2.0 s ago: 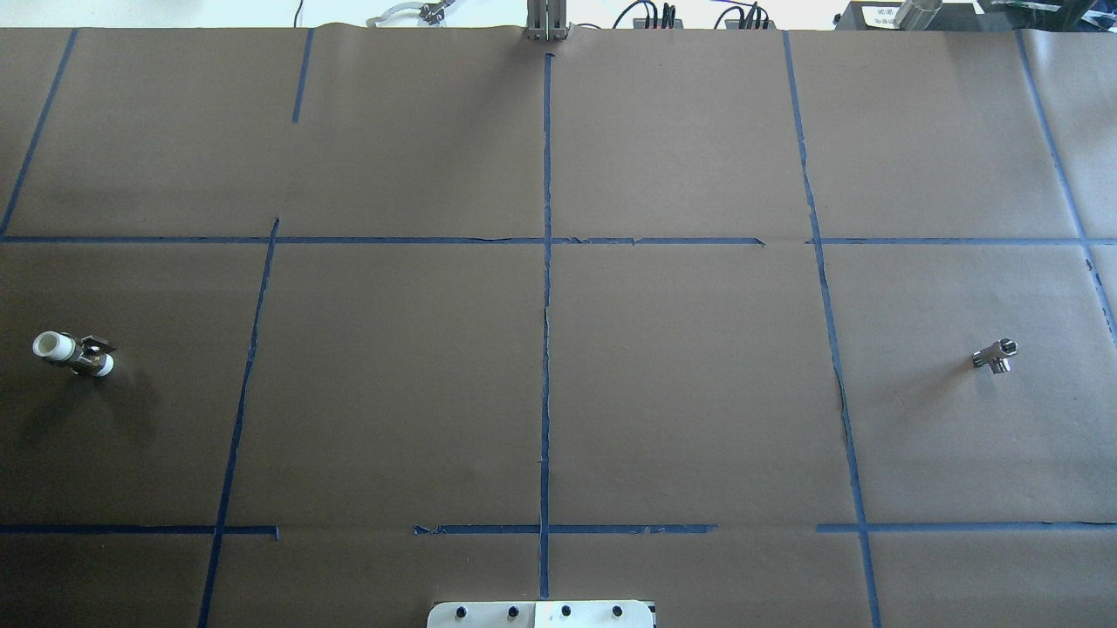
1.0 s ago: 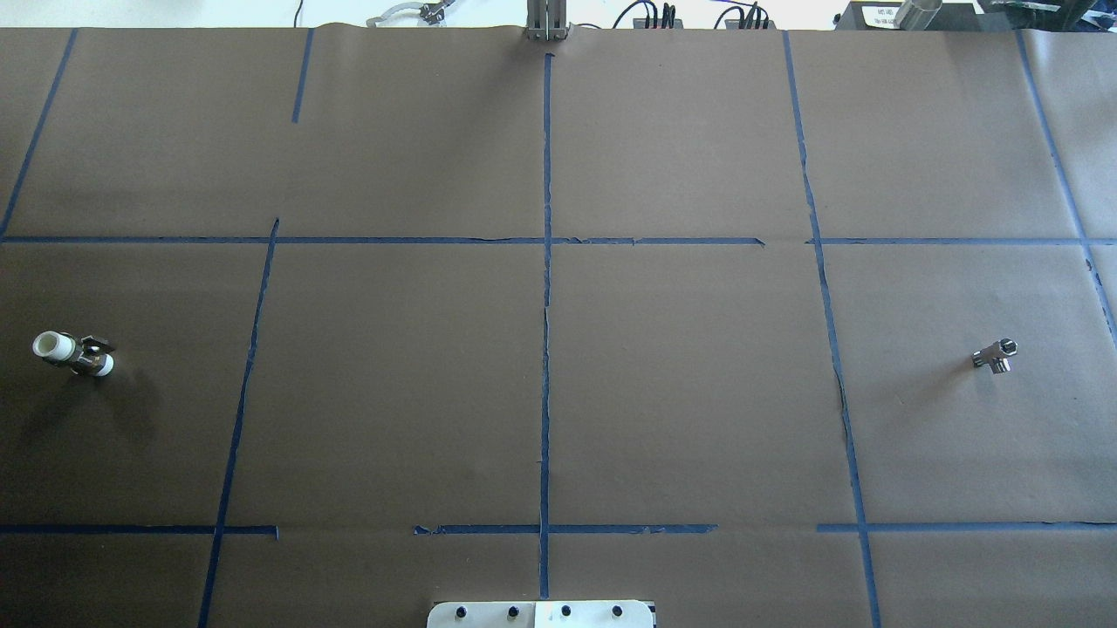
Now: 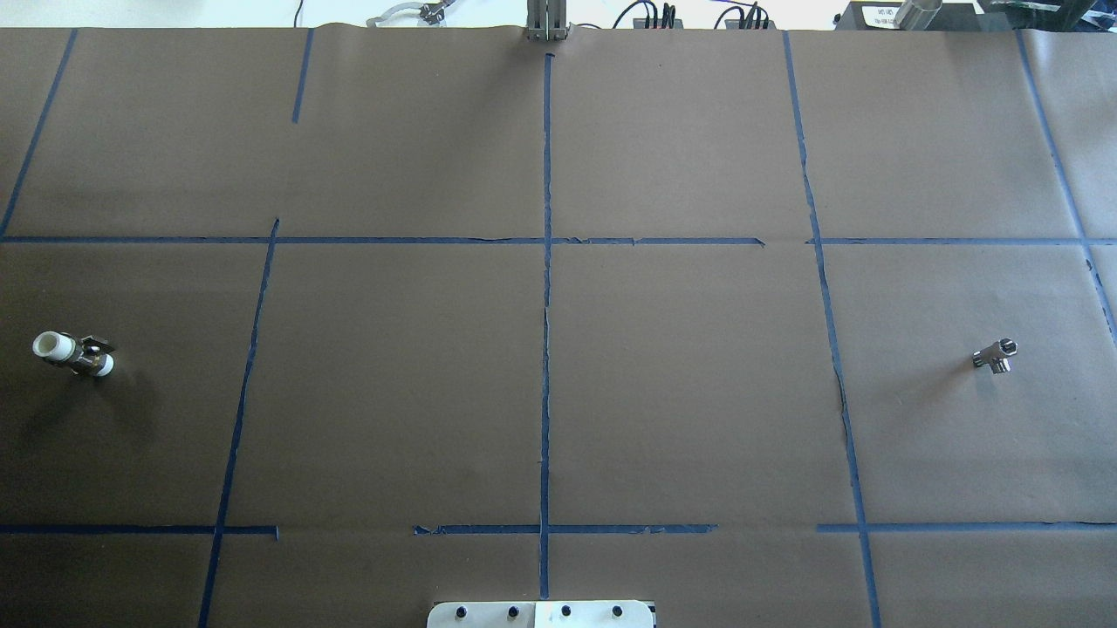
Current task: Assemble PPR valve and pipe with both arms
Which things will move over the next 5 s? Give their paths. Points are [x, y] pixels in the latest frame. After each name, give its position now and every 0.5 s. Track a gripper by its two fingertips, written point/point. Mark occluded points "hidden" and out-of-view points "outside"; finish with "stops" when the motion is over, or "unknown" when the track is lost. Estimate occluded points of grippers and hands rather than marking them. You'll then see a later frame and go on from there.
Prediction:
white PPR valve with metal body: [73, 354] [73, 354] [73, 354] [73, 354] [73, 354] [73, 354] [73, 354] [74, 354] [77, 353] [79, 351] [154, 346]
robot's left gripper: outside outside outside outside outside/[39, 341] outside/[54, 355] [5, 346]/[71, 360] [17, 342]/[79, 356] [27, 344]/[77, 355] [48, 343]/[73, 349] [57, 331]/[82, 336]

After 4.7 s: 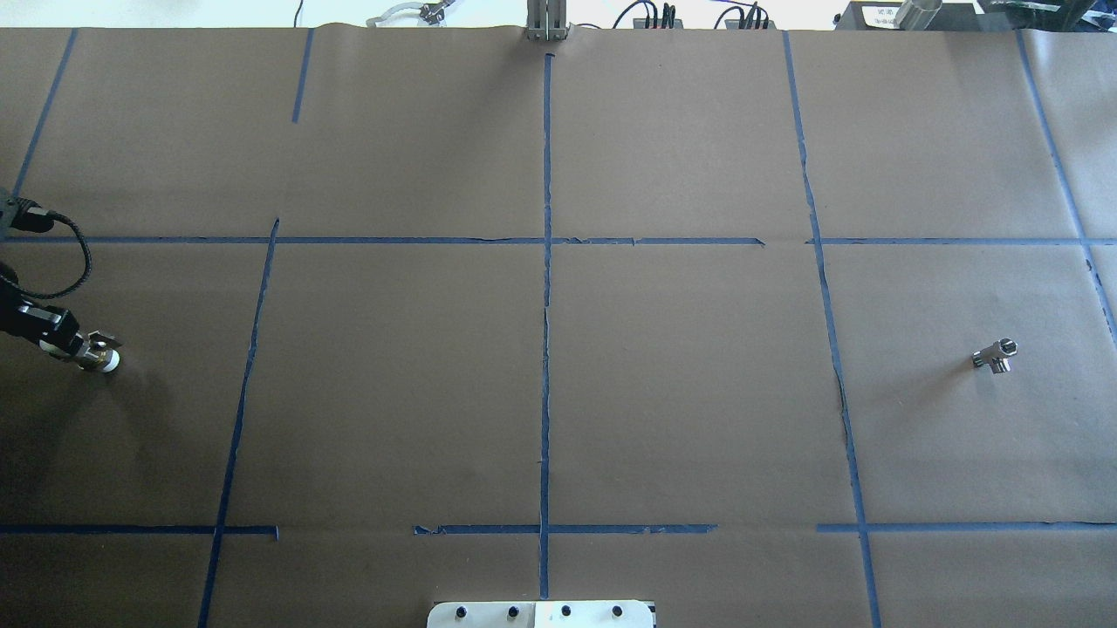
white PPR valve with metal body: [80, 351] [219, 341] [358, 332] [497, 323] [539, 323] [543, 330] stops
robot's left gripper: [50, 340]/[75, 345] [99, 309]/[125, 312] [314, 316]/[342, 314] [477, 324]/[504, 320] [528, 323]/[553, 318] [527, 332]/[553, 327] [528, 333]/[555, 328] [511, 329]/[576, 319] [513, 322]/[583, 310] [457, 316]/[529, 303] [371, 313]/[446, 303]
robot's right gripper: outside outside outside outside outside outside outside outside outside [1070, 330]/outside [1006, 342]/[1067, 339]

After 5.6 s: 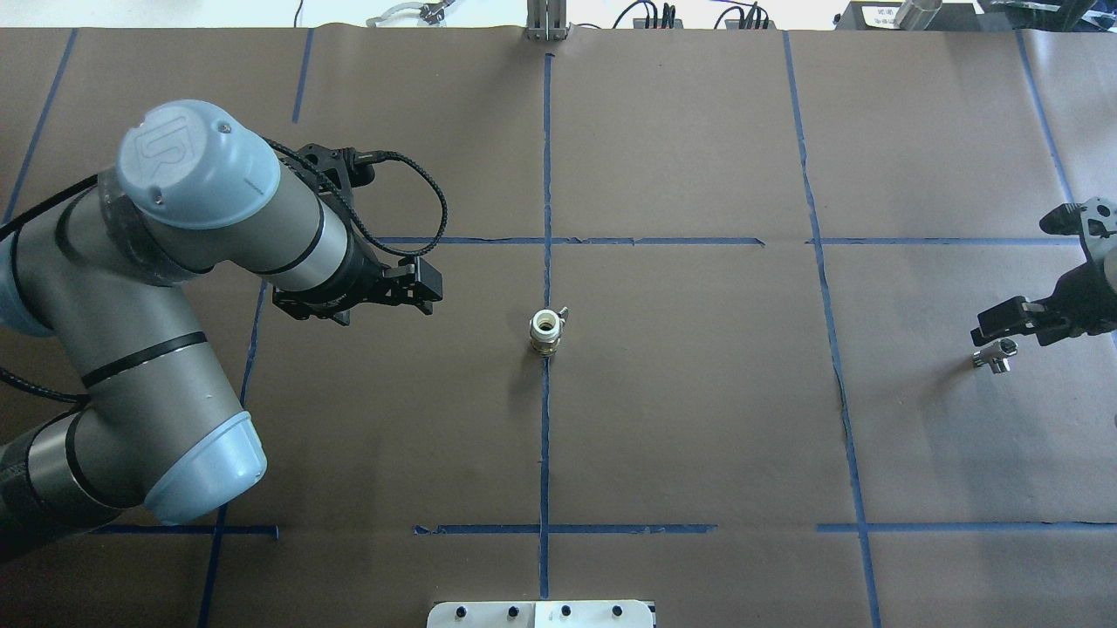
small chrome pipe fitting: [997, 356] [996, 354] [995, 353] [984, 338] [905, 317] [708, 303] [606, 285] [566, 285] [551, 303] [550, 313] [550, 313]
robot's left gripper: [351, 316]/[426, 307] [350, 317]/[425, 307] [350, 317]/[425, 308] [346, 316]/[421, 306] [311, 317]/[387, 310] [275, 323]/[351, 318] stops
robot's right gripper: [970, 344]/[1030, 344] [974, 353]/[1029, 353] [985, 356]/[1007, 356] [978, 338]/[997, 338] [886, 307]/[907, 311] [693, 304]/[715, 311] [577, 274]/[598, 284] [545, 280]/[566, 290] [538, 304]/[559, 313] stops

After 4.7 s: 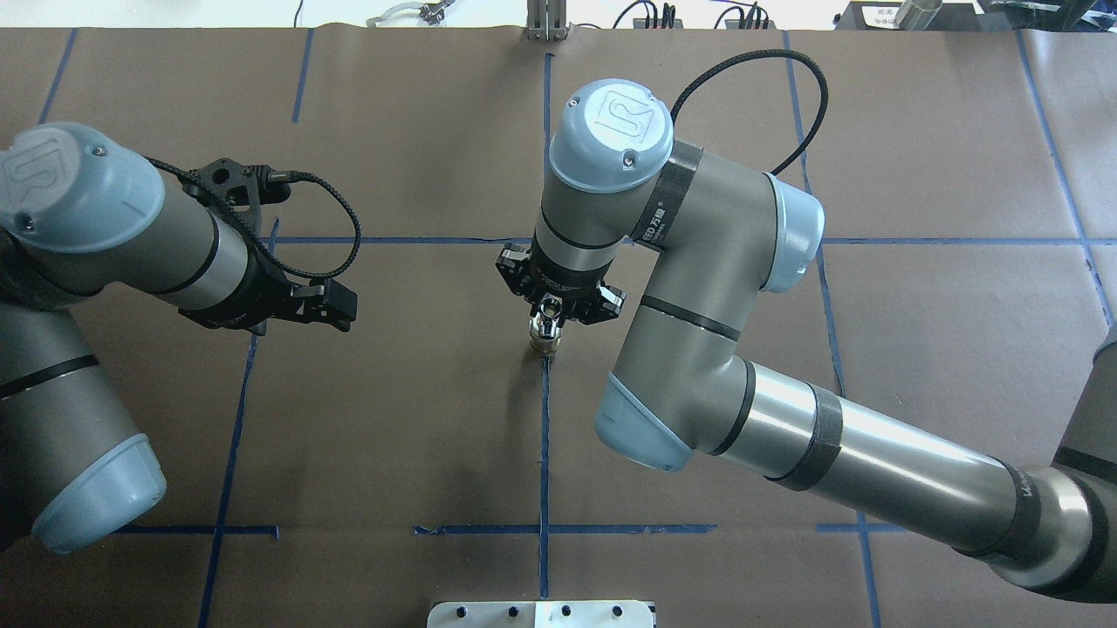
robot's left gripper: [268, 326]/[345, 323] [269, 326]/[345, 323] [269, 326]/[346, 323] [269, 326]/[346, 323] [268, 325]/[345, 322] [269, 325]/[346, 322] [255, 327]/[332, 325] [192, 302]/[269, 309] [57, 262]/[132, 282] outside outside
robot's right gripper: [536, 315]/[557, 324] [538, 311]/[559, 320] [537, 313]/[558, 322] [536, 315]/[557, 324] [532, 313]/[564, 326] [523, 302]/[578, 326] [595, 273]/[666, 304] [758, 251]/[831, 268] [972, 231]/[1045, 231] outside outside

